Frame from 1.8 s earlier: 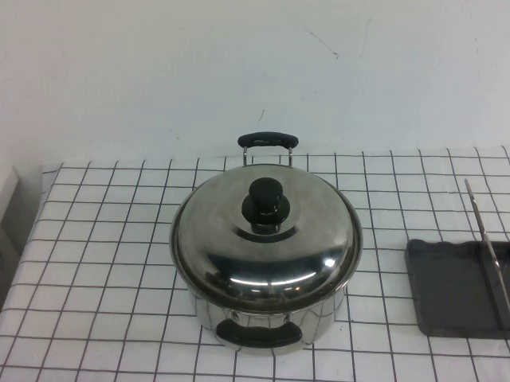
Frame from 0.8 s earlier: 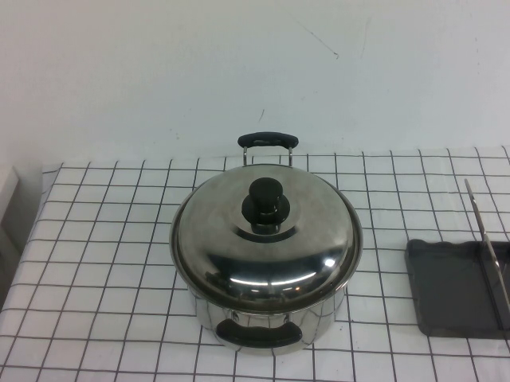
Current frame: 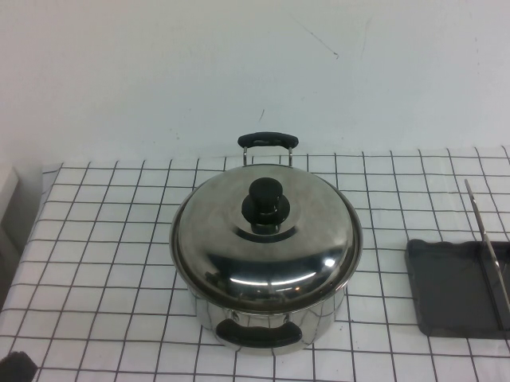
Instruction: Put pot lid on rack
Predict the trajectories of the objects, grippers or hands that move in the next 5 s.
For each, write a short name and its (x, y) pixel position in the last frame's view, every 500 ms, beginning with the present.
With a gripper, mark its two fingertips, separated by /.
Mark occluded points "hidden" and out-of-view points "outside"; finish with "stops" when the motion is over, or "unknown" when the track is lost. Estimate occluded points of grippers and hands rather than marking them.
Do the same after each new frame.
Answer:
steel pot lid with black knob: (266, 234) (266, 234) (266, 234) (266, 234) (266, 234) (288, 209) (326, 181) (348, 198) (380, 168) (402, 193) (409, 191)
robot's left gripper: (13, 363)/(13, 363) outside (142, 183)/(186, 202) (233, 153)/(282, 174) (259, 174)/(301, 190) (283, 155)/(306, 166) (295, 101)/(317, 104) (320, 126)/(337, 126) (330, 91)/(346, 88) (379, 118)/(396, 117) (385, 118)/(401, 116)
robot's right gripper: outside outside outside outside outside outside outside outside outside outside (483, 130)/(496, 158)

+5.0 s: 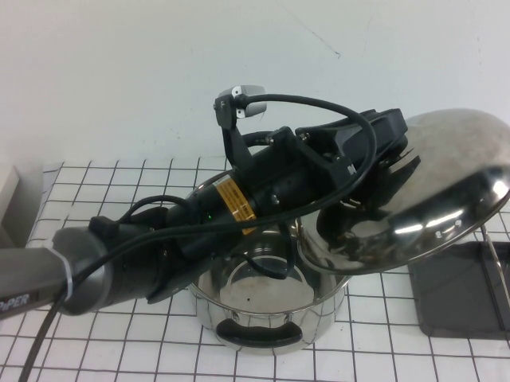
steel pot lid with black knob: (409, 191) (414, 215) (389, 181) (369, 151) (370, 136) (392, 146) (420, 147) (440, 130) (496, 143) (502, 198) (502, 210)
robot's left gripper: (385, 118)/(401, 116) (403, 137)/(422, 138) (359, 101)/(376, 98) (332, 85)/(346, 78) (325, 54)/(339, 45) (350, 73)/(366, 68) (367, 89)/(386, 88) (311, 88)/(332, 88) (247, 154)/(247, 155) (247, 172)/(247, 172) (246, 185)/(246, 185)
robot's right gripper: (483, 130)/(496, 158) (418, 121)/(430, 147) (429, 52)/(440, 73) (451, 36)/(466, 58) (420, 57)/(438, 80) (372, 97)/(389, 118) (363, 113)/(368, 118) (372, 115)/(378, 117) (442, 149)/(451, 143) (464, 180)/(474, 175) (439, 192)/(449, 188)

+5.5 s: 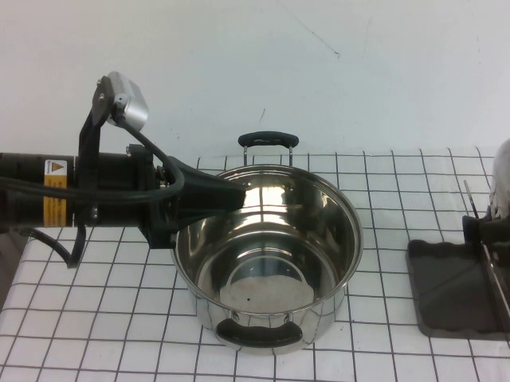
robot's left gripper: (245, 197)/(245, 197) (222, 194)/(222, 194) (104, 225)/(104, 225) outside outside outside (1, 334)/(1, 334) (43, 353)/(43, 353) outside outside outside
robot's right gripper: (431, 194)/(454, 184) (489, 167)/outside outside outside outside outside outside outside stops

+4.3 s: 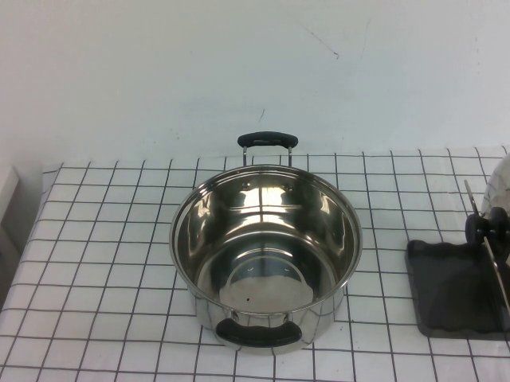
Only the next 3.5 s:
robot's left gripper: outside (27, 338)/(27, 338) outside outside outside stops

